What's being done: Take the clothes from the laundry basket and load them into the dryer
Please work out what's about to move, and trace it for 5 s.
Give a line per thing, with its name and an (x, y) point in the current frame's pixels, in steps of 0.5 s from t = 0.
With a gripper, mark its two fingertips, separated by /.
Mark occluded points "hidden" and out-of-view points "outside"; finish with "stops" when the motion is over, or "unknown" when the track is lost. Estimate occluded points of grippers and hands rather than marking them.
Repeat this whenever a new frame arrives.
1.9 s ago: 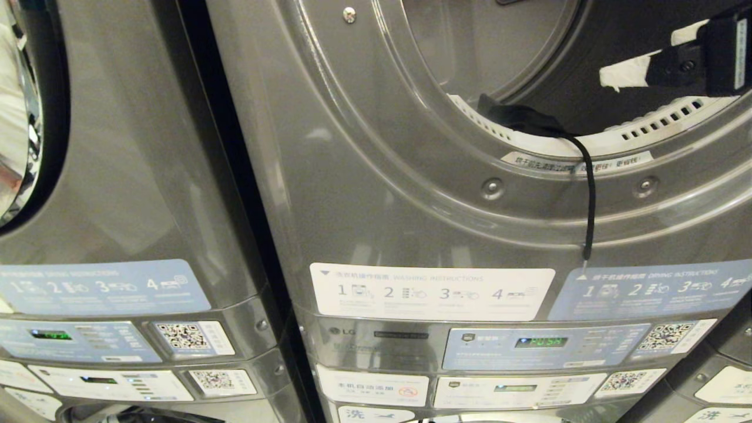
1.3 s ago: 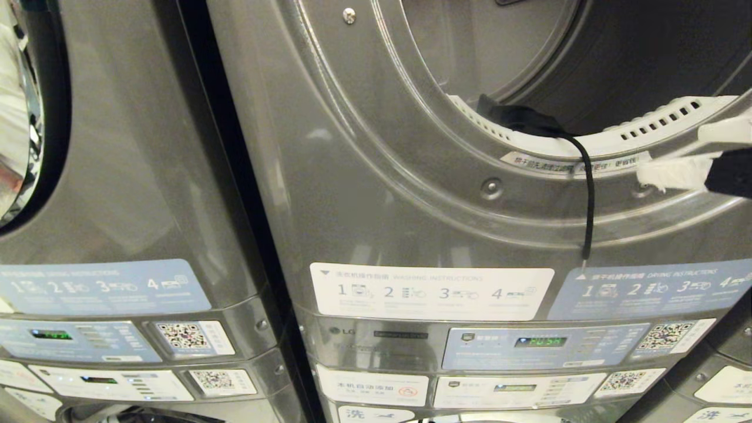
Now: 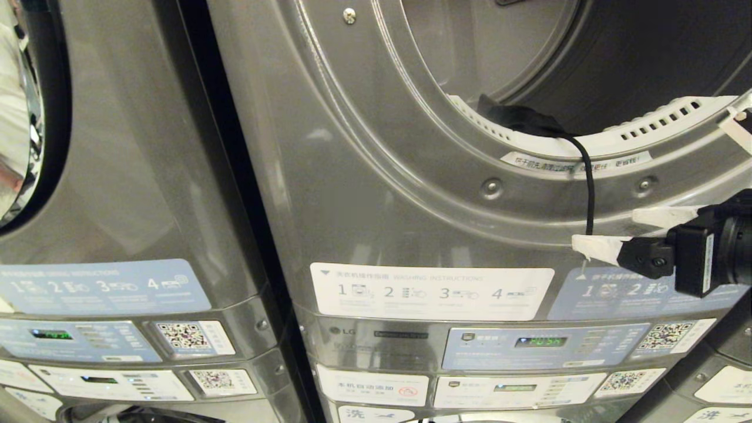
black gripper with white-taped fingers: (572, 242)/(632, 215) (574, 227)/(614, 209) (576, 212)/(595, 202) (584, 131)/(591, 125) (552, 53)/(559, 46) (541, 42)/(554, 35) (591, 30)/(613, 18) (637, 20)/(667, 2) outside outside outside

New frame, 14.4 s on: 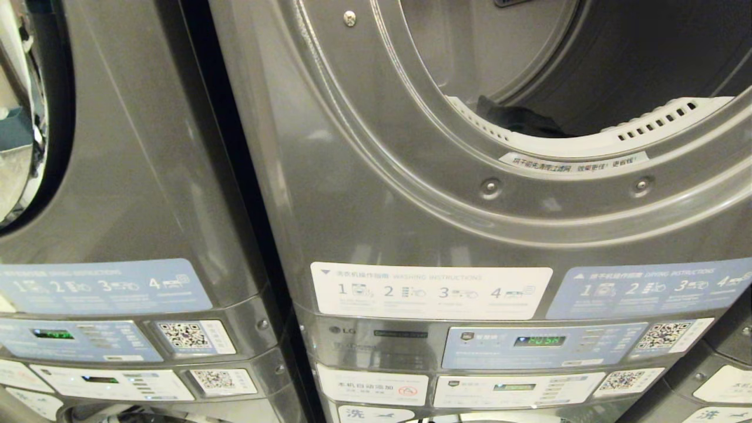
black garment with drawstring: (518, 118) (517, 117) (504, 108) (497, 103) (490, 98) (485, 94) (485, 94) (484, 94) (466, 94) (429, 95) (387, 96)
round glass dryer door: hidden hidden hidden hidden hidden (734, 68) (734, 68) (734, 69) (723, 72) (701, 75) (672, 76)

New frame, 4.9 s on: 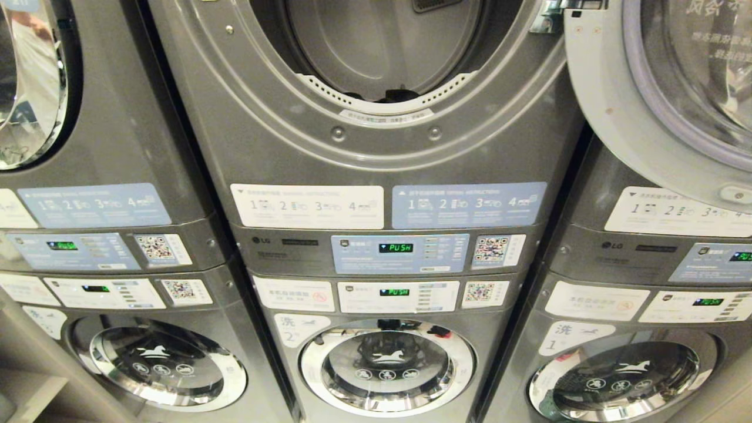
black garment with drawstring: (398, 96) (358, 96) (290, 94) (242, 92) (241, 92) hidden hidden hidden hidden hidden hidden
round glass dryer door: (680, 76) (648, 73) (613, 63) (583, 55) (571, 53) (567, 57) (560, 63) (556, 72) stops
black gripper with white-taped fingers: outside outside outside outside outside outside outside outside outside (718, 145)/(722, 139) (681, 138)/(685, 133)

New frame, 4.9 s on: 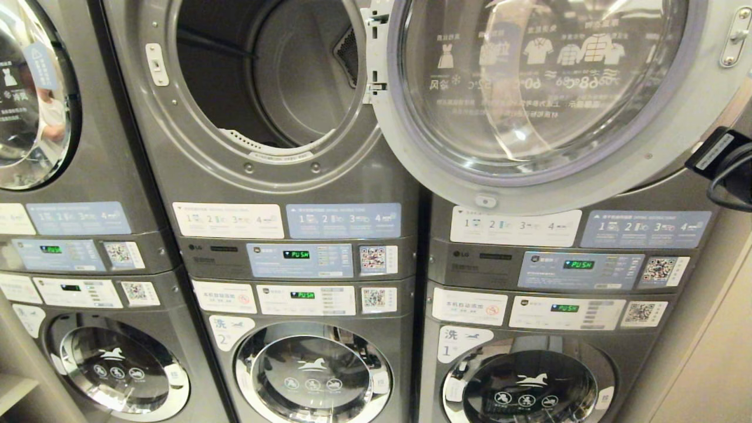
round glass dryer door: (556, 73) (557, 74) (558, 76) (561, 79) (562, 80) (562, 80) (562, 80) (459, 93) (309, 82) (216, 71) (245, 69)
black gripper with white-taped fingers: (680, 136)/(685, 132) (682, 146)/(687, 140) (682, 161)/(687, 155) (705, 179)/(710, 171) outside (719, 183)/(725, 176) (679, 168)/(685, 161) (558, 152)/(565, 139) (575, 220)/(582, 210) (640, 321)/(646, 313) outside

